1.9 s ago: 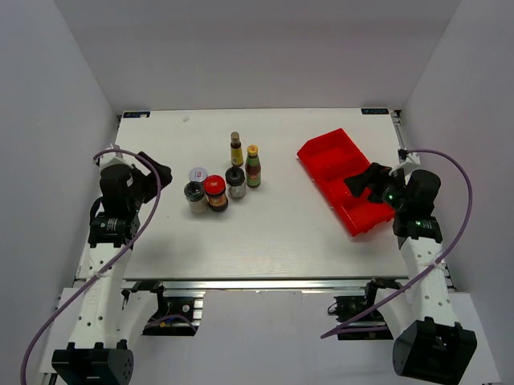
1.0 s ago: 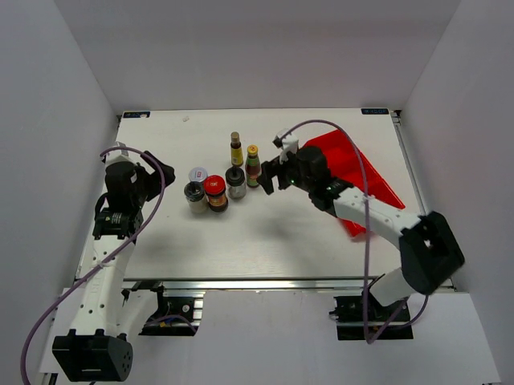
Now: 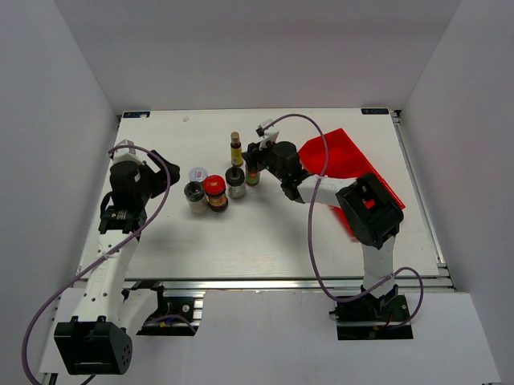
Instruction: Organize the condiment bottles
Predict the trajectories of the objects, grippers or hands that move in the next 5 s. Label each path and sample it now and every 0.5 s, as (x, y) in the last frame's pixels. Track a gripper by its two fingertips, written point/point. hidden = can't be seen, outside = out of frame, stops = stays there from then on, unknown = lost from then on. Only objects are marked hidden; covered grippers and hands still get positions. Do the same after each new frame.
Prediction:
green-label sauce bottle with yellow cap: (252, 164) (300, 133) (333, 129) (336, 136) stops
small yellow-label bottle: (236, 150) (236, 150) (236, 150) (236, 150) (236, 150) (236, 150) (236, 150) (237, 149) (242, 153) (292, 130) (311, 137)
robot's left gripper: (156, 180)/(177, 167) (157, 178)/(178, 166) (165, 171)/(187, 163) (170, 166)/(193, 163) (164, 168)/(187, 162) (146, 181)/(167, 166) (147, 188)/(168, 172) stops
robot's right gripper: (243, 153)/(253, 148) (286, 121)/(297, 118) (329, 113)/(341, 112) (331, 121)/(342, 121) (330, 108)/(353, 108) (299, 106)/(323, 101) (237, 145)/(255, 135) (224, 146)/(237, 138) (232, 149)/(240, 144) (279, 117)/(289, 113) (314, 129)/(324, 127)

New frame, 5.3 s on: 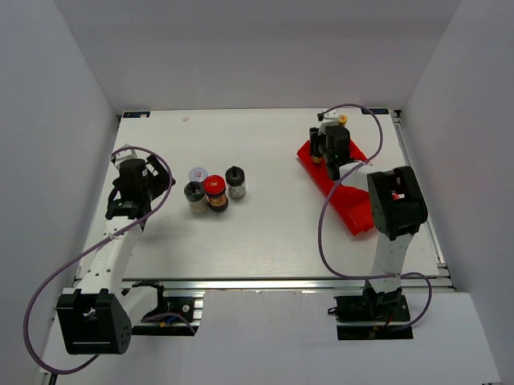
clear shaker with black spout cap: (235, 183) (235, 183) (235, 183) (235, 183) (235, 183) (235, 182) (249, 182) (270, 178) (321, 171) (352, 167) (351, 170)
robot's left gripper: (146, 190)/(168, 175) (147, 191)/(169, 177) (146, 190)/(167, 174) (147, 199)/(166, 180) (146, 203)/(164, 184) (145, 203)/(164, 184) (146, 203)/(164, 184) (146, 202)/(165, 183) (149, 198)/(168, 180) (149, 194)/(168, 177) (149, 193)/(168, 176)
robot's right gripper: (311, 141)/(322, 139) (311, 139)/(328, 137) (314, 119)/(339, 114) (255, 170)/(276, 158) (238, 198)/(255, 185) (225, 187)/(241, 174) (224, 180)/(237, 169) (253, 173)/(270, 165) (334, 154)/(354, 156) (343, 160)/(361, 162) (343, 158)/(366, 161)

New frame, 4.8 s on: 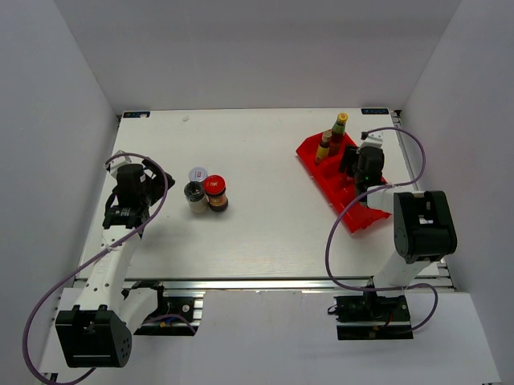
red-lid sauce jar: (216, 193) (216, 193) (216, 193) (216, 193) (216, 193) (219, 194) (249, 202) (323, 189) (372, 186) (377, 191) (380, 190)
robot's left gripper: (149, 193)/(168, 176) (150, 195)/(169, 177) (148, 201)/(167, 182) (145, 204)/(164, 184) (144, 207)/(164, 187) (144, 206)/(164, 187) (144, 204)/(163, 185) (150, 199)/(169, 180) (153, 194)/(172, 177) (155, 190)/(173, 173) (156, 191)/(175, 174)
robot's right gripper: (345, 159)/(363, 162) (347, 143)/(371, 146) (276, 169)/(299, 157) (222, 204)/(237, 188) (208, 200)/(222, 183) (205, 196)/(215, 181) (234, 208)/(247, 195) (315, 178)/(336, 175) (365, 175)/(387, 180) (367, 183)/(388, 189) (371, 179)/(395, 186)

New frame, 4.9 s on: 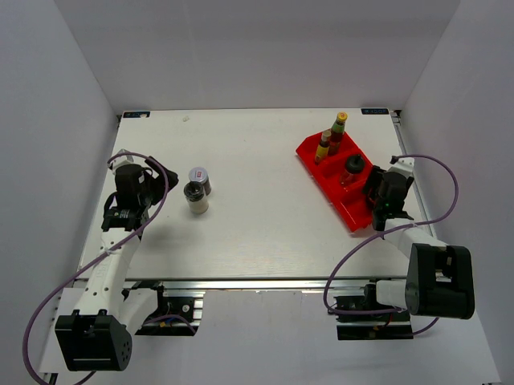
spice grinder jar with dark lid: (196, 197) (196, 197) (196, 197) (196, 197) (196, 197) (205, 199) (243, 197) (314, 168) (333, 167) (337, 168) (340, 174)
robot's left gripper: (156, 191)/(175, 174) (155, 197)/(174, 180) (149, 203)/(167, 184) (138, 209)/(157, 188) (138, 210)/(157, 189) (138, 210)/(157, 190) (140, 210)/(160, 190) (142, 206)/(162, 186) stops
robot's right gripper: (372, 180)/(393, 187) (378, 153)/(405, 161) (262, 189)/(284, 176) (193, 210)/(211, 195) (184, 200)/(205, 189) (187, 199)/(205, 191) (228, 195)/(247, 187) (309, 161)/(329, 161) (329, 162)/(349, 164) (331, 164)/(350, 168) (331, 168)/(352, 173)

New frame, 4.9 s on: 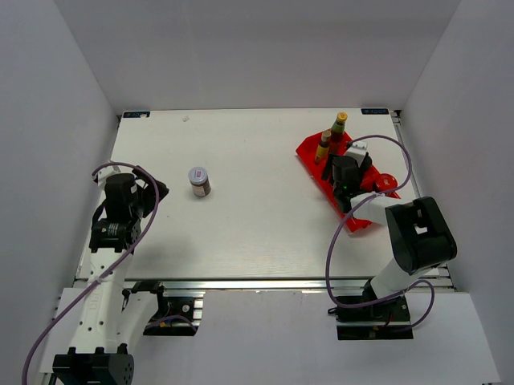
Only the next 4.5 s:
small white-lid jar: (199, 181) (199, 181) (199, 181) (199, 181) (208, 182) (261, 186) (334, 192) hidden (360, 205) (360, 205)
robot's right gripper: (331, 168)/(351, 173) (333, 162)/(356, 168) (263, 178)/(286, 169) (202, 192)/(218, 177) (186, 178)/(199, 169) (234, 192)/(250, 183) (331, 183)/(351, 185) (357, 192)/(375, 197) (352, 190)/(376, 198) (341, 175)/(365, 179)

